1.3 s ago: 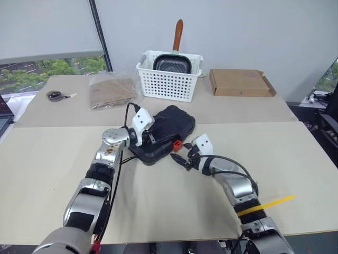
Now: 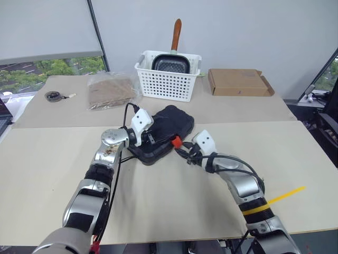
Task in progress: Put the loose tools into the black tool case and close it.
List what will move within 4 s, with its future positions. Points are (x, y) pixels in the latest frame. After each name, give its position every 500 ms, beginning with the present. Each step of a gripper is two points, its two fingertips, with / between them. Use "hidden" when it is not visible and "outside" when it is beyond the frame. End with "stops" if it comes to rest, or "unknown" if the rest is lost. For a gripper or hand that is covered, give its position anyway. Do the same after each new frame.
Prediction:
left gripper: (174, 134)/(176, 135) (175, 134)/(176, 136) (175, 134)/(176, 136) (174, 134)/(176, 135) (174, 134)/(176, 136) (175, 134)/(176, 136) (170, 130)/(173, 134) (147, 121)/(160, 134) (114, 144)/(130, 155)
right gripper: (174, 149)/(181, 143) (176, 152)/(183, 145) (177, 151)/(179, 149) (175, 150)/(176, 148) (175, 148)/(177, 147) (177, 146)/(179, 145) (178, 145)/(179, 143) (187, 150)/(189, 148) (208, 151)/(214, 145)

